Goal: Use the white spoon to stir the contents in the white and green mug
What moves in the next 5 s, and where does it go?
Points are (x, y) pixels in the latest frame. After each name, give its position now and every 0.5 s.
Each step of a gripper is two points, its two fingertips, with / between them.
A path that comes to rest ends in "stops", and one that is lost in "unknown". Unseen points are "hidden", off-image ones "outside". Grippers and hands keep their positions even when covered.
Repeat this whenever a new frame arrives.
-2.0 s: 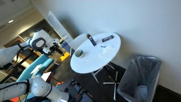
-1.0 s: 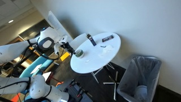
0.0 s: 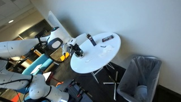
white plastic spoon: (89, 60) (89, 60) (89, 60) (89, 60) (89, 60) (89, 60) (89, 59) (89, 58) (83, 52) (79, 48) (79, 48)
gripper: (82, 56)/(81, 50) (88, 59)/(87, 53) (92, 60)/(91, 55) (94, 60)/(93, 55) (94, 60)/(93, 55) (94, 60)/(93, 56) (94, 58)/(94, 57) (94, 57)/(94, 56) (87, 50)/(87, 49) (81, 44)/(81, 44) (81, 43)/(81, 43)

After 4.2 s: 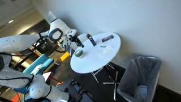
gripper: (84, 47)/(84, 46) (81, 44)/(80, 43) (82, 43)/(82, 43) (83, 45)/(83, 44) (80, 46)/(80, 46) (80, 47)/(79, 47) stops

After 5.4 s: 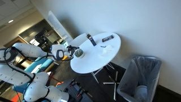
white plastic spoon: (79, 52) (79, 51) (79, 51) (79, 51) (79, 50) (78, 49) (77, 47) (75, 45) (75, 44) (78, 46) (79, 48)
gripper: (79, 48)/(79, 48) (79, 47)/(79, 47) (79, 46)/(79, 46) (80, 47)/(79, 47) (79, 46)/(79, 46) (79, 46)/(79, 46) (78, 44)/(78, 44) (74, 39)/(74, 39) (73, 38)/(73, 38) (78, 42)/(77, 42) (80, 44)/(80, 44)

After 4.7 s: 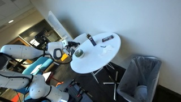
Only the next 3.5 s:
white plastic spoon: (79, 48) (79, 48) (78, 48) (76, 48) (80, 54) (83, 60) (85, 62) (85, 62)
gripper: (80, 44)/(79, 43) (80, 44)/(80, 44) (81, 43)/(80, 43) (80, 45)/(80, 44) (84, 51)/(84, 51) (88, 58)/(88, 57) (89, 60)/(88, 57) (81, 52)/(79, 49)

